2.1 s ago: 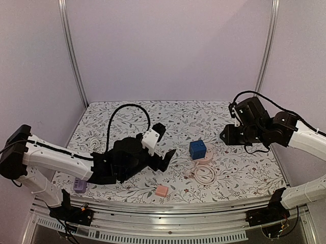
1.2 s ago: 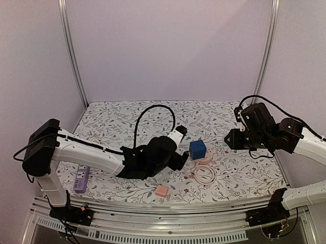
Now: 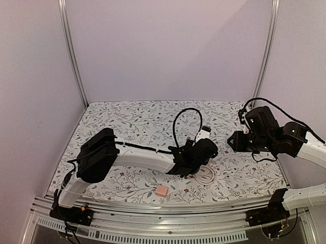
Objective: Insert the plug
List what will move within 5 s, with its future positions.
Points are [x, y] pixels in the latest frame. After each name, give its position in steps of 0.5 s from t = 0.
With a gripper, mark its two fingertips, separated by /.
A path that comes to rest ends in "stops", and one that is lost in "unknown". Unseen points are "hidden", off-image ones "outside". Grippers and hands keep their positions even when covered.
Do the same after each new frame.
dark blue cube adapter: hidden hidden [194, 149] [193, 149] [193, 149] [193, 149] [193, 149] [193, 149] [188, 149] [182, 150] [181, 151]
round pink socket with coiled cord: [203, 167] [202, 166] [201, 166] [201, 166] [201, 166] [201, 166] [201, 166] [200, 165] [194, 166] [187, 168] [186, 168]
light blue plug: [230, 143] [228, 144] [224, 143] [222, 131] [217, 132] [219, 132] [221, 131] [221, 133] [215, 137] [204, 144] [197, 147]
robot's left gripper: [193, 142]/[207, 148] [189, 146]/[199, 150] [183, 147]/[195, 155] [172, 141]/[187, 158] [178, 141]/[188, 159] [188, 130]/[197, 148] [188, 136]/[196, 153] [188, 142]/[193, 155] [184, 145]/[187, 156] [177, 146]/[180, 159] [170, 143]/[175, 160]
robot's right gripper: [229, 141]/[235, 141] [227, 143]/[232, 143] [223, 145]/[228, 145] [221, 127]/[226, 128] [215, 131]/[219, 131] [216, 132]/[220, 132] [220, 131]/[224, 131] [219, 132]/[224, 132] [215, 134]/[219, 134] [202, 146]/[207, 146] [193, 145]/[198, 145]

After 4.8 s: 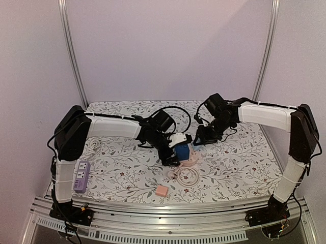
dark blue cube adapter: [181, 151] [181, 151] [181, 151] [181, 151] [181, 151] [180, 150] [176, 148] stops
round pink socket with coiled cord: [186, 168] [186, 168] [186, 168] [186, 168] [186, 168] [186, 168] [181, 166] stops
light blue plug: [197, 145] [196, 148] [195, 150] [194, 150] [193, 150] [192, 150] [188, 149] stops
robot's left gripper: [174, 148]/[178, 164] [159, 131]/[168, 148] [149, 129]/[160, 144] [142, 130]/[155, 144] [138, 134]/[151, 146] [137, 134]/[151, 146] [138, 134]/[152, 146] [138, 135]/[152, 146] [139, 134]/[153, 145] [139, 132]/[153, 143] [140, 140]/[154, 152]
robot's right gripper: [195, 144]/[200, 144] [193, 146]/[198, 146] [193, 148]/[198, 148] [192, 148]/[198, 148] [191, 149]/[196, 148] [190, 149]/[195, 148] [185, 150]/[191, 149] [184, 149]/[191, 148] [183, 143]/[193, 141] [187, 132]/[198, 130] [196, 128]/[211, 126]

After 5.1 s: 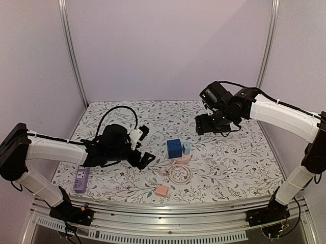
dark blue cube adapter: [174, 148] [174, 148] [174, 148] [174, 148] [181, 146] [188, 141] stops
round pink socket with coiled cord: [180, 166] [180, 166] [180, 166] [180, 166] [183, 163] [187, 158] stops
light blue plug: [186, 148] [186, 148] [186, 148] [186, 148] [193, 147] [200, 144] stops
robot's left gripper: [141, 145]/[155, 158] [145, 150]/[159, 163] [153, 152]/[165, 165] [161, 146]/[173, 158] [175, 142]/[184, 151] [178, 128]/[189, 137] [159, 121]/[176, 133] [125, 129]/[145, 138] [93, 136]/[114, 139] [70, 143]/[89, 138] [83, 149]/[100, 144]
robot's right gripper: [196, 130]/[215, 129] [204, 131]/[226, 130] [210, 133]/[231, 133] [214, 134]/[235, 134] [215, 135]/[236, 134] [217, 135]/[238, 135] [215, 134]/[235, 134] [209, 137]/[229, 137] [207, 140]/[226, 139] [205, 143]/[223, 141] [204, 143]/[222, 142]

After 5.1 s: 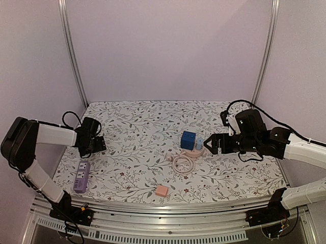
purple power strip: [81, 177] [89, 174] [106, 170] [127, 169] [140, 170] stops
coiled white cord: hidden hidden hidden [153, 141] [169, 145] stops
robot's left gripper: [86, 150]/[102, 146] [98, 145]/[103, 144] [125, 143]/[130, 142] [160, 145]/[166, 145] [156, 139]/[172, 137] [131, 128]/[151, 128] [140, 141]/[157, 153] [161, 161]/[172, 179] [177, 164]/[185, 181] [163, 170]/[168, 190] [157, 180]/[161, 199]
robot's right gripper: [205, 143]/[222, 142] [205, 143]/[222, 141] [205, 142]/[222, 141] [206, 141]/[224, 140] [206, 142]/[223, 140] [198, 152]/[214, 149] [198, 161]/[215, 158] [201, 161]/[218, 158] [201, 158]/[218, 155] stops

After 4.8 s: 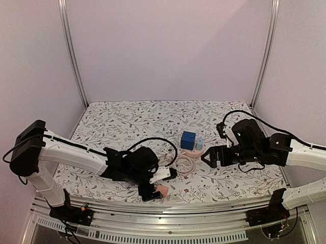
pink square plug: [162, 191] [162, 189] [164, 181] [168, 173] [171, 170] [172, 169] [173, 169] [176, 170] [191, 159] [200, 155] [204, 154]
robot's left gripper: [158, 178]/[162, 198] [160, 182]/[163, 195] [159, 182]/[162, 191] [168, 169]/[172, 178] [171, 168]/[174, 177] [170, 167]/[173, 176] [168, 165]/[172, 175] [155, 157]/[166, 177] [132, 154]/[148, 165] [126, 165]/[141, 170] [136, 173]/[148, 177]
robot's right gripper: [202, 158]/[219, 155] [201, 159]/[218, 156] [197, 158]/[214, 156] [183, 164]/[195, 166] [171, 168]/[182, 171] [166, 172]/[172, 174] [166, 171]/[170, 172] [169, 173]/[173, 173] [184, 161]/[188, 162] [195, 156]/[199, 157] [199, 156]/[204, 157]

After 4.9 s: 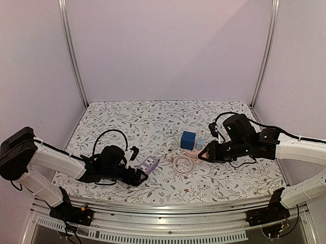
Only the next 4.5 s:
purple power strip: [144, 171] [155, 176] [172, 177] stops
pink square plug: [204, 155] [205, 152] [204, 152] [188, 152] [180, 158] [179, 170] stops
robot's left gripper: [135, 173]/[148, 177] [150, 176]/[160, 180] [164, 175]/[174, 179] [130, 159]/[147, 166] [108, 154]/[127, 159] [105, 154]/[123, 159] stops
robot's right gripper: [199, 156]/[204, 157] [200, 154]/[205, 154] [199, 154]/[204, 155] [183, 155]/[188, 155] [176, 160]/[181, 160] [175, 171]/[180, 170] stops

